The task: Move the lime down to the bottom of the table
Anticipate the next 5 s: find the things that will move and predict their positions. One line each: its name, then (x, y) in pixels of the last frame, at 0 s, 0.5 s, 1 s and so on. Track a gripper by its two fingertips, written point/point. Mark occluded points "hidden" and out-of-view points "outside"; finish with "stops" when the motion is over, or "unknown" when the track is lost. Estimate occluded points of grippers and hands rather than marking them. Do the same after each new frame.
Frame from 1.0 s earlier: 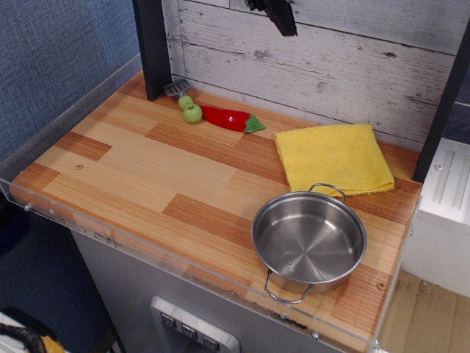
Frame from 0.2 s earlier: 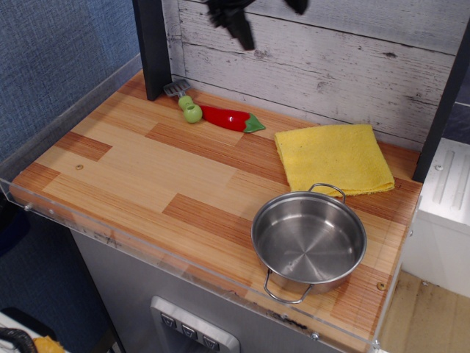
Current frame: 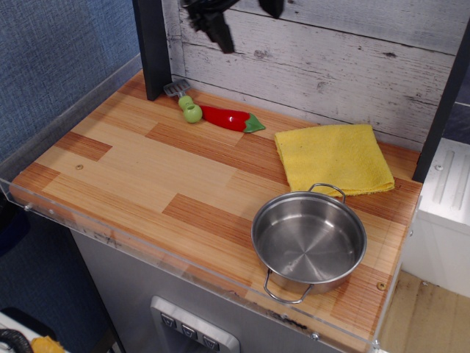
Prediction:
green-handled toy spatula: (184, 101) (184, 101) (184, 101) (184, 101) (184, 101) (184, 101) (184, 102) (181, 100) (182, 96) (189, 63) (159, 48)
black robot gripper: (228, 52)/(276, 18) (181, 65)/(229, 37) (150, 87)/(197, 64) (159, 100)/(203, 82) (168, 114)/(210, 100) (173, 121)/(214, 108) (163, 131)/(203, 118) (171, 125)/(200, 117) (177, 120)/(201, 113) (183, 90)/(210, 80) (153, 78)/(183, 68)

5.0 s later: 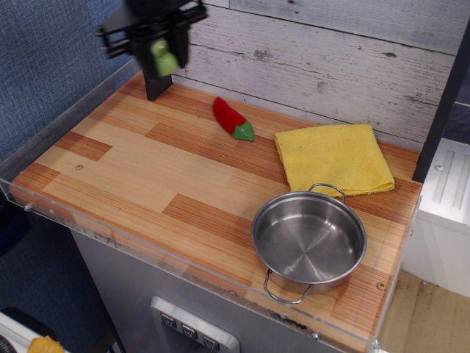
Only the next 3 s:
green-handled toy spatula: (159, 48) (77, 77) (50, 115) (72, 147) (92, 162) (90, 165) (92, 166)
black robot gripper: (153, 78)/(183, 68) (68, 109)/(101, 96) (39, 149)/(72, 136) (59, 176)/(92, 167) (78, 189)/(110, 182) (73, 188)/(111, 179) (63, 191)/(117, 178)

